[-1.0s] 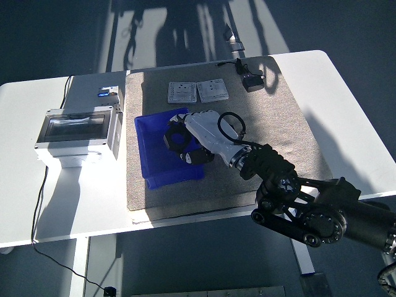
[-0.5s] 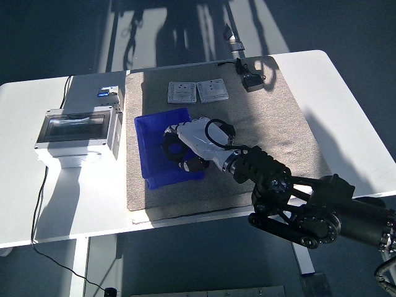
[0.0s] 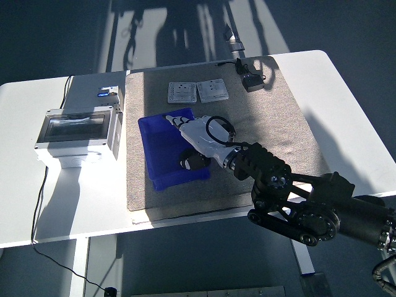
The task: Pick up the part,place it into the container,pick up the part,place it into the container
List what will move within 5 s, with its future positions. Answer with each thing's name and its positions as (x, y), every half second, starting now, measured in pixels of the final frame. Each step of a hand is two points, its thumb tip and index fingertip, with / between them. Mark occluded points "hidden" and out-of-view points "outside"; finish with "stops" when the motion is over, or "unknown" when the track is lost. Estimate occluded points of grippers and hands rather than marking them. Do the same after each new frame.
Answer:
white five-fingered robot hand: (181, 161)/(164, 116) (205, 130)/(206, 86) (222, 145)/(225, 111) (224, 148)/(227, 117) (234, 139)/(230, 125) (231, 134)/(225, 122) (224, 134)/(217, 118) (225, 140)/(216, 123) (225, 141)/(217, 123) (222, 141)/(219, 122) (216, 144)/(219, 119)

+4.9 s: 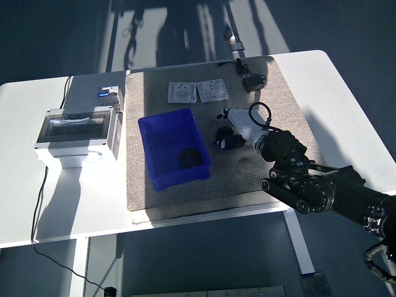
small black hex nut: (225, 135) (225, 135) (223, 141) (224, 132) (217, 113) (175, 140) (162, 165) (161, 169) stops
white five-fingered robot hand: (215, 142)/(217, 117) (222, 150)/(227, 125) (219, 150)/(218, 131) (218, 139)/(222, 122) (212, 120)/(215, 102) (173, 149)/(165, 127) (170, 149)/(165, 126) (233, 124)/(237, 101) (328, 108)/(324, 99) outside outside

